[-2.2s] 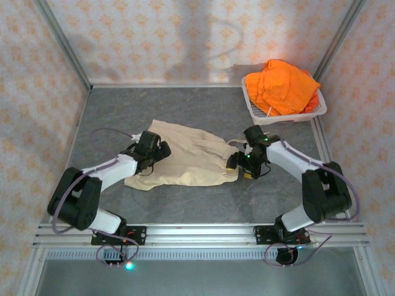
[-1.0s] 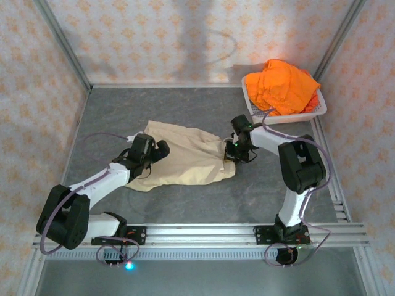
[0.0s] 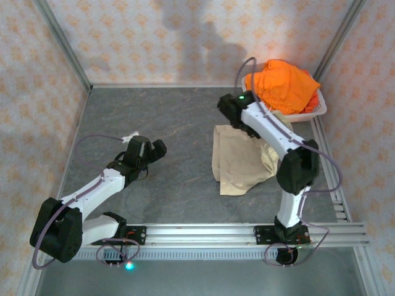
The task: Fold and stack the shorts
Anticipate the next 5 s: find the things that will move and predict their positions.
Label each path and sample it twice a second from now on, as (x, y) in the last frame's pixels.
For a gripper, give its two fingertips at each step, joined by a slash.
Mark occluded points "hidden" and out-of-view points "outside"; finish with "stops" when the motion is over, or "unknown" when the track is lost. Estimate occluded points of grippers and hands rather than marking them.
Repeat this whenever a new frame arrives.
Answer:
beige shorts: (247, 154) (233, 158) (235, 158) (235, 158) (235, 158) (232, 160) (227, 160) (222, 161) stops
robot's left gripper: (142, 155)/(160, 146) (142, 158)/(160, 148) (167, 146)/(185, 137) (205, 141)/(219, 132) (214, 144)/(224, 138) (218, 142)/(219, 142) (215, 148)/(216, 147) (202, 140)/(209, 136) (195, 140)/(206, 133) (201, 159)/(212, 154) (207, 159)/(207, 159)
robot's right gripper: (270, 125)/(271, 125) (202, 160)/(219, 152) (226, 146)/(244, 147) (227, 155)/(242, 157) (231, 159)/(240, 161) (233, 166)/(235, 166) (221, 178)/(224, 178) (201, 182)/(211, 181) (221, 155)/(239, 158) (231, 149)/(249, 156) (229, 155)/(247, 162)

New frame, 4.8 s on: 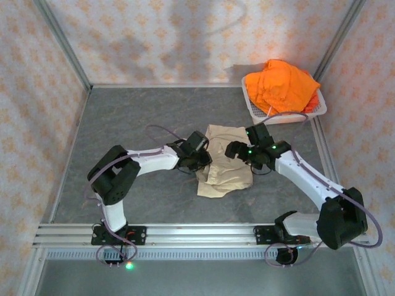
beige shorts: (222, 161) (220, 162) (217, 163) (216, 163) (216, 163) (214, 163) (220, 163) (252, 161) (284, 158) (294, 160) (294, 161)
robot's left gripper: (206, 163)/(209, 161) (200, 163)/(200, 163) (186, 165)/(194, 161) (195, 156)/(213, 148) (202, 168)/(219, 161) (179, 144)/(198, 138) (160, 151)/(180, 146) (158, 152)/(178, 147) (154, 151)/(175, 146) (150, 155)/(171, 150) (154, 154)/(173, 149)
robot's right gripper: (229, 153)/(248, 160) (227, 161)/(244, 169) (225, 165)/(243, 172) (238, 147)/(258, 155) (245, 146)/(264, 156) (234, 150)/(251, 156) (234, 161)/(241, 162) (265, 157)/(265, 157) (306, 149)/(306, 149) (295, 133)/(319, 136) (264, 84)/(285, 90)

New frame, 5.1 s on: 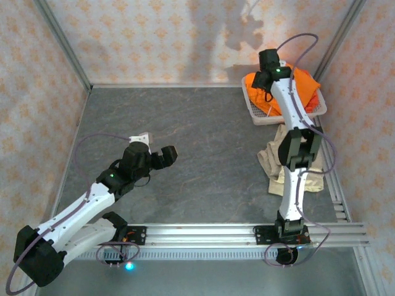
orange shorts with white drawstring: (281, 88) (281, 88) (281, 88) (280, 87) (268, 85) (243, 81) (237, 102) (230, 123) (231, 134) (234, 137) (235, 136)
robot's left gripper: (154, 154)/(173, 149) (154, 155)/(173, 150) (153, 154)/(173, 150) (153, 155)/(173, 151) (153, 156)/(172, 151) (153, 157)/(172, 152) (149, 155)/(168, 150) (156, 154)/(175, 149) (175, 144)/(192, 139) (210, 122)/(226, 118) (221, 130)/(229, 127)
robot's right gripper: (261, 84)/(280, 89) (261, 95)/(271, 97) (267, 98)/(267, 98) (274, 74)/(274, 74) (261, 56)/(261, 56) (226, 38)/(226, 38) (209, 60)/(209, 60) (247, 127)/(247, 127) (280, 154)/(280, 154) stops

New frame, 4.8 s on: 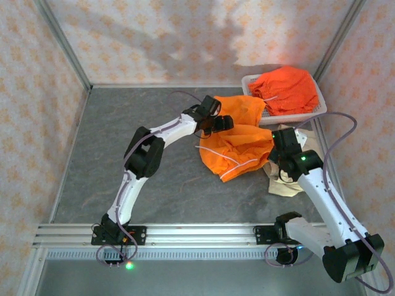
orange shorts with white drawstring: (235, 138) (235, 134) (228, 124) (201, 107) (167, 106) (163, 128) (179, 142) (185, 137) stops
robot's left gripper: (216, 129)/(230, 125) (219, 124)/(219, 124) (196, 76)/(196, 76) (144, 58)/(144, 58) (84, 27)/(84, 27) (99, 39)/(99, 39) (151, 76)/(151, 76) (153, 65)/(169, 62) (136, 92)/(160, 86) (139, 157)/(158, 148) (136, 171)/(154, 160)
robot's right gripper: (283, 155)/(283, 155) (281, 154)/(281, 154) (268, 133)/(268, 133) (238, 106)/(238, 106) (205, 91)/(205, 91) (222, 102)/(222, 102) (238, 115)/(238, 115) (230, 102)/(243, 106) (216, 113)/(235, 119) (204, 148)/(222, 155) (207, 154)/(223, 162)

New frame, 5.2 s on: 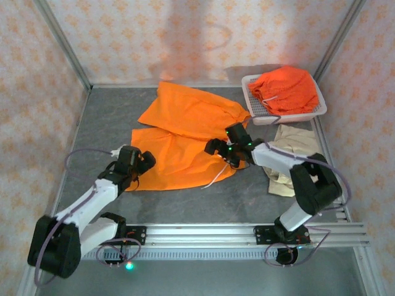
robot's left gripper: (132, 170)/(149, 158) (125, 193)/(138, 175) (127, 195)/(134, 183) (127, 194)/(134, 183) (124, 186)/(133, 174) (126, 188)/(134, 178) (124, 190)/(133, 179) (124, 190)/(133, 180) (128, 183)/(130, 181) (128, 177)/(128, 177) (128, 177)/(128, 177)
robot's right gripper: (208, 151)/(224, 159) (228, 141)/(244, 151) (231, 149)/(247, 159) (231, 149)/(246, 159) (231, 149)/(246, 159) (231, 150)/(246, 159) (231, 150)/(246, 160) (230, 150)/(246, 160) (230, 150)/(245, 160) (236, 165)/(246, 175) (236, 165)/(242, 171)

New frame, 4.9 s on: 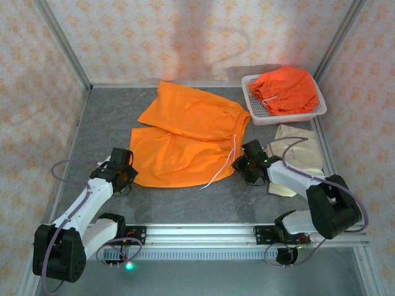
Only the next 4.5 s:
orange shorts with white drawstring: (186, 138) (186, 138) (186, 134) (185, 131) (182, 133) (178, 137) (174, 141) (175, 140) (175, 135) (178, 131)
robot's left gripper: (128, 177)/(128, 177) (128, 178)/(128, 178) (128, 177)/(128, 177) (127, 175)/(127, 175) (110, 147)/(110, 147) (90, 122)/(90, 122) (107, 126)/(107, 126) (117, 110)/(117, 110) (125, 96)/(125, 96) (132, 98)/(132, 98)
robot's right gripper: (236, 166)/(243, 173) (235, 163)/(242, 170) (236, 166)/(241, 170) (238, 161)/(238, 161) (238, 137)/(238, 137) (240, 121)/(240, 121) (242, 141)/(242, 141) (241, 137)/(241, 137) (240, 126)/(240, 126) (237, 117)/(239, 120)

